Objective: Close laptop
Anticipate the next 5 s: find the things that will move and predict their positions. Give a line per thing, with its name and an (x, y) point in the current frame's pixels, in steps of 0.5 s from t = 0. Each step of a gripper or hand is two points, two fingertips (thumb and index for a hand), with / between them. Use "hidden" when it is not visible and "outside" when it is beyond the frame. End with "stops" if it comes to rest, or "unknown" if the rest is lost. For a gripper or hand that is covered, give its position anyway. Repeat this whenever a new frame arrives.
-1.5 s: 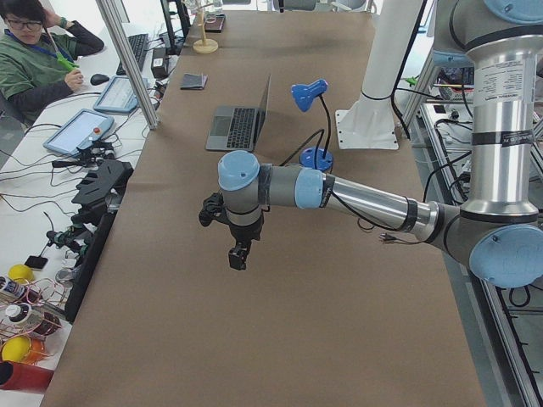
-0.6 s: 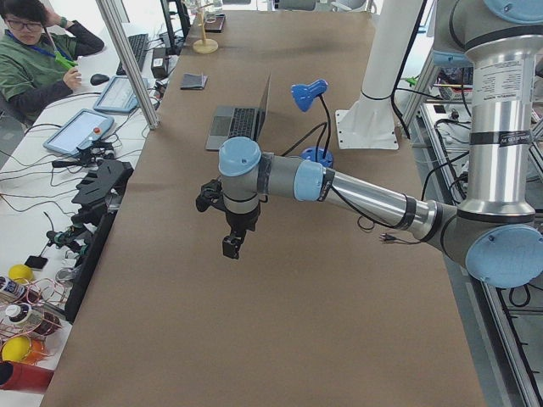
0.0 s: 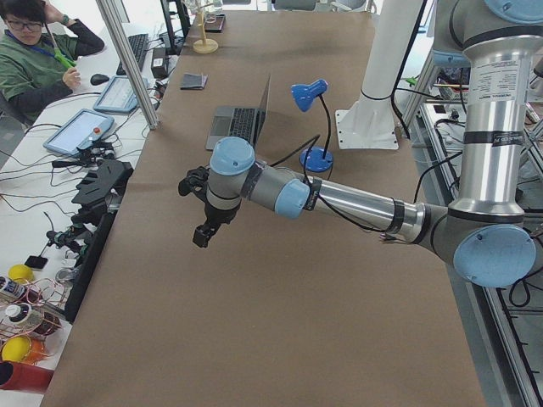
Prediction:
human hand on the left: (44, 14)/(42, 3) (45, 13)/(41, 3) (46, 12)/(40, 2) (45, 13)/(39, 3) (43, 16)/(38, 6) (43, 17)/(38, 7) (47, 13)/(42, 4) (51, 9)/(46, 1) (48, 16)/(42, 8) (44, 23)/(38, 14) (44, 18)/(39, 8)
robot's left gripper: (205, 244)/(226, 223) (208, 231)/(229, 210) (204, 221)/(225, 200) (218, 207)/(233, 184) (246, 181)/(257, 158) (269, 154)/(272, 143) (283, 134)/(283, 134) (285, 125)/(285, 125) (284, 120)/(284, 120) (281, 118)/(281, 118) (270, 114)/(270, 114)
robot's right gripper: (276, 6)/outside (275, 5)/outside (274, 9)/(272, 2) (270, 21)/(270, 17) (273, 36)/(274, 35) (281, 49)/(281, 49) (287, 61)/(287, 61) (289, 71)/(289, 71) (284, 76)/(284, 76) (279, 81)/(279, 81) (274, 81)/(274, 81)

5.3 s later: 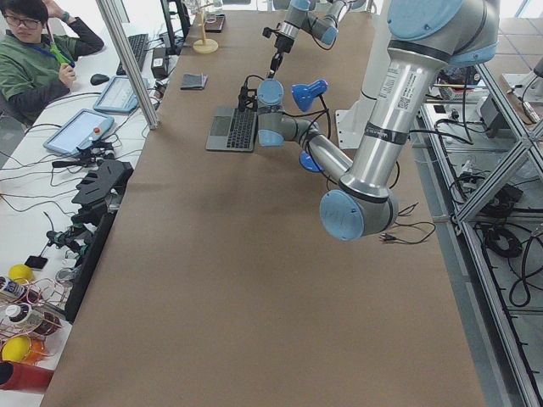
human hand on the left: (45, 14)/(41, 3) (43, 19)/(38, 9) (42, 20)/(37, 11) (44, 17)/(39, 8) (46, 13)/(41, 4) (48, 10)/(42, 2) (47, 11)/(42, 2) (47, 11)/(42, 2) (45, 16)/(40, 6) (42, 23)/(37, 14) (42, 23)/(37, 14)
robot's left gripper: (265, 113)/(265, 113) (256, 113)/(256, 113) (248, 114)/(248, 114) (236, 117)/(236, 117) (224, 122)/(224, 122) (214, 130)/(214, 130) (214, 140)/(214, 140) (216, 137)/(216, 137) (223, 128)/(223, 127) (220, 144)/(224, 133) (205, 186)/(219, 168)
robot's right gripper: (271, 80)/(271, 80) (261, 79)/(261, 79) (247, 79)/(247, 79) (237, 82)/(237, 82) (235, 86)/(235, 86) (231, 93)/(231, 93) (229, 101)/(229, 101) (229, 100)/(229, 100) (233, 82)/(233, 82) (238, 58)/(240, 53) (254, 28)/(253, 20)

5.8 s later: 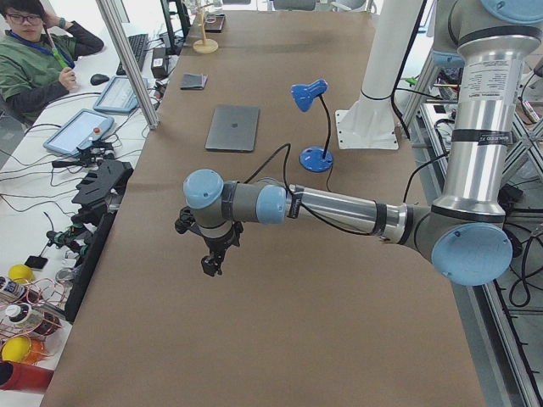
human hand on the left: (42, 21)/(37, 13) (42, 22)/(37, 13) (42, 22)/(37, 14) (43, 21)/(38, 13) (49, 14)/(45, 7) (53, 9)/(49, 3) stops
human hand on the right: (67, 68)/(75, 72) (67, 68)/(74, 72) (66, 67)/(74, 71) (65, 66)/(73, 70) (60, 60)/(68, 67) (55, 56)/(64, 64) (51, 54)/(60, 62) stops
robot's left gripper: (219, 271)/(236, 246) (232, 293)/(247, 265) (237, 295)/(252, 267) (243, 298)/(257, 269) (247, 300)/(261, 271) (254, 304)/(267, 275) (257, 306)/(270, 276) (256, 304)/(269, 275) (255, 301)/(268, 272) stops
robot's right gripper: (274, 3)/outside (282, 5)/outside (282, 6)/outside (282, 7)/outside stops

